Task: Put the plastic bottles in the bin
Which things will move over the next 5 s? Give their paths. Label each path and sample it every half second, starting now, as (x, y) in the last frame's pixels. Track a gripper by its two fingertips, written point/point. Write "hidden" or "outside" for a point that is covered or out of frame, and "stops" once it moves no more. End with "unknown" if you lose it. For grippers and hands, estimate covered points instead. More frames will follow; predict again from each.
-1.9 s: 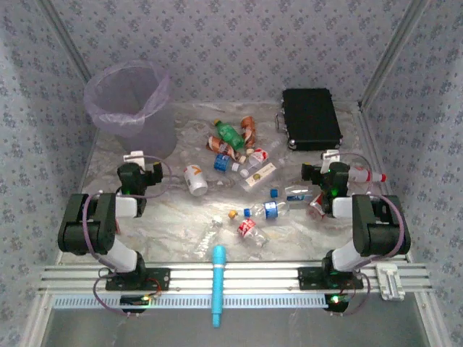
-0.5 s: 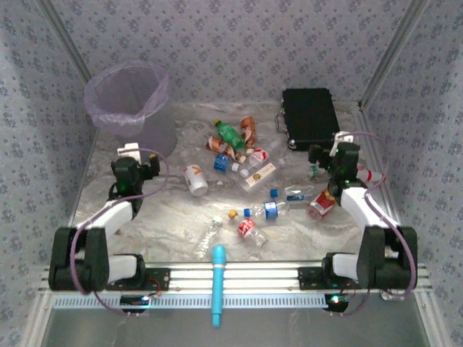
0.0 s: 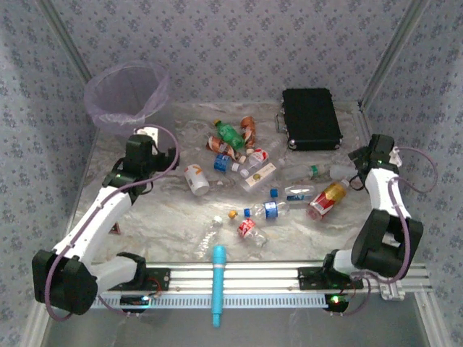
white bottle with red cap: (356, 174) (357, 174) (345, 162) (332, 151) (275, 145) (251, 139) (249, 132) (205, 79) (163, 70) (133, 79) (136, 101)
bin with purple liner: (133, 111) (133, 111) (133, 111) (133, 111) (133, 111) (133, 111) (133, 111) (133, 111) (133, 111) (134, 112) (135, 120)
robot's left gripper: (144, 151)/(172, 151) (153, 155)/(180, 158) (154, 154)/(181, 155) (176, 150)/(200, 151) (233, 156)/(248, 156) (247, 157)/(257, 156) (249, 155)/(256, 154) (212, 101)/(219, 102) (143, 79)/(152, 77) (133, 95)/(141, 93) (138, 121)/(146, 120)
robot's right gripper: (359, 158)/(371, 181) (359, 167)/(365, 189) (361, 167)/(365, 182) (346, 144)/(353, 155) (268, 137)/(277, 141) (245, 137)/(252, 140) (244, 132)/(258, 137) (284, 131)/(305, 139) (297, 157)/(318, 166) (305, 165)/(326, 175) (306, 168)/(328, 178)

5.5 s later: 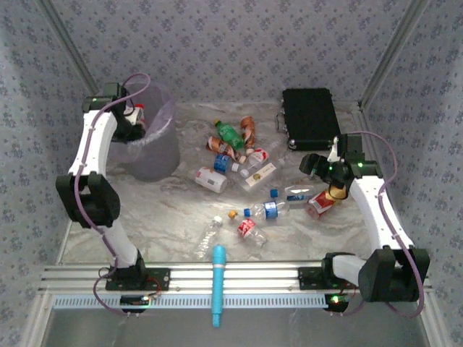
bottle with red and gold label: (328, 200) (328, 200) (328, 200) (328, 199) (327, 199) (327, 199) (327, 192) (328, 183) (288, 158) (253, 135) (235, 117)
robot's left gripper: (134, 146)/(142, 145) (134, 154)/(147, 153) (130, 149)/(154, 148) (128, 136)/(155, 137) (112, 121)/(144, 121) (121, 141)/(148, 141) (123, 147)/(151, 146) (138, 123)/(169, 125) (228, 151)/(247, 156) (247, 153)/(263, 157) (248, 152)/(260, 155)
robot's right gripper: (304, 167)/(326, 176) (314, 169)/(336, 183) (325, 179)/(345, 197) (327, 181)/(345, 201) (324, 188)/(340, 207) (327, 188)/(338, 201) (328, 187)/(336, 198) (327, 171)/(336, 181) (279, 134)/(288, 139) (252, 133)/(260, 137) (249, 128)/(263, 135)

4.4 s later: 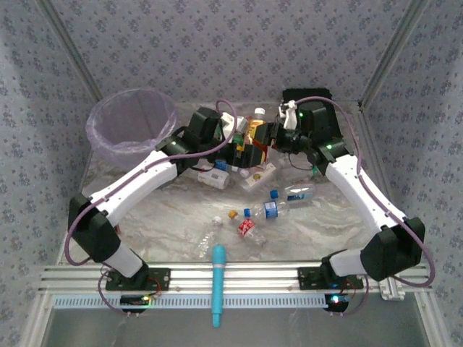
bottle with red and gold label: (257, 139) (239, 121) (221, 103) (170, 91) (128, 99) (136, 122) (143, 132) hidden hidden hidden hidden
robot's left gripper: (245, 153)/(263, 157) (249, 152)/(261, 155) (232, 134)/(245, 137) (159, 98)/(176, 99) (122, 116)/(140, 115) (127, 138)/(143, 137) (134, 155)/(149, 156) (136, 159)/(153, 160) (133, 151)/(156, 153) (121, 128)/(149, 130) (137, 122)/(168, 129)
robot's right gripper: (254, 133)/(261, 137) (250, 130)/(262, 136) (282, 118)/(301, 128) (293, 148)/(313, 159) (292, 154)/(312, 163) (290, 157)/(311, 165) (289, 160)/(310, 167) (291, 160)/(312, 168) (297, 159)/(319, 169) (305, 176)/(323, 193) (283, 181)/(303, 190)

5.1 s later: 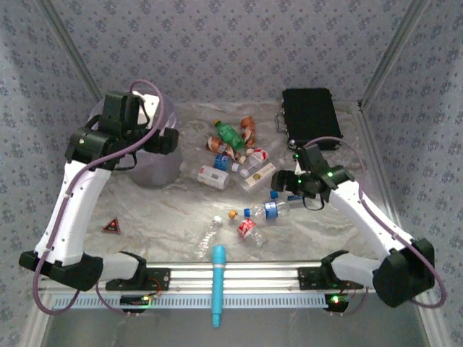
clear bottle with green neck band: (302, 173) (302, 173) (302, 173) (302, 173) (304, 170) (309, 164) (292, 154) (282, 149) (276, 146) (270, 142) (231, 109)
robot's left gripper: (142, 129)/(172, 135) (148, 136)/(177, 143) (151, 135)/(179, 141) (151, 135)/(179, 141) (151, 135)/(180, 142) (155, 133)/(183, 140) (212, 133)/(234, 151) (247, 148)/(266, 165) (252, 152)/(265, 164) (252, 149)/(265, 160) (230, 123)/(244, 132)
robot's right gripper: (277, 184)/(298, 188) (310, 173)/(327, 190) (317, 159)/(327, 178) (316, 163)/(323, 177) (322, 159)/(326, 168) (332, 153)/(335, 161) (317, 137)/(321, 145) (284, 126)/(289, 133) (281, 126)/(286, 132) (289, 118)/(300, 133) (314, 133)/(327, 150)

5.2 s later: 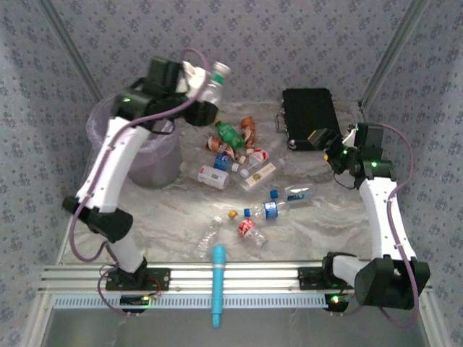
clear bottle with green neck band: (211, 93) (138, 89) (134, 119) (145, 130) (148, 134) hidden hidden hidden hidden hidden hidden
robot's left gripper: (197, 104)/(214, 112) (127, 104)/(147, 105) (126, 131)/(145, 129) (135, 148)/(152, 147) (137, 151)/(157, 151) (135, 147)/(159, 147) (126, 127)/(154, 127) (143, 118)/(173, 125) (186, 147)/(208, 155) (192, 153)/(213, 160) (194, 152)/(216, 159)
robot's right gripper: (312, 139)/(325, 155) (310, 145)/(324, 161) (310, 152)/(325, 167) (312, 154)/(327, 168) (316, 156)/(332, 172) (318, 165)/(335, 184) (302, 181)/(314, 202) (303, 179)/(312, 202) (303, 176)/(310, 199) (301, 179)/(307, 197) (305, 173)/(310, 188)

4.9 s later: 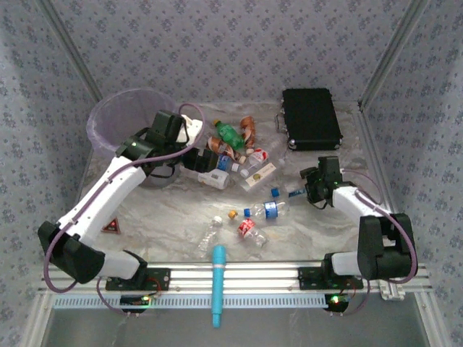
clear square bottle with blue cap: (294, 189) (294, 165) (275, 156) (263, 151) (262, 147) (236, 108) (155, 92) hidden hidden hidden hidden
robot's left gripper: (194, 153)/(215, 160) (218, 148)/(236, 157) (245, 155)/(261, 160) (256, 155)/(266, 158) (257, 151)/(265, 153) (227, 115)/(238, 119) (146, 101)/(161, 103) (130, 128)/(145, 128) (142, 149)/(156, 149) (142, 151)/(163, 150) (140, 151)/(164, 149)
robot's right gripper: (304, 176)/(308, 191) (308, 152)/(313, 166) (278, 134)/(287, 143) (265, 132)/(273, 140) (265, 129)/(278, 142) (294, 133)/(305, 148) (287, 142)/(300, 157) (287, 146)/(301, 161) (288, 148)/(303, 163) (288, 151)/(304, 167) (292, 165)/(310, 183)

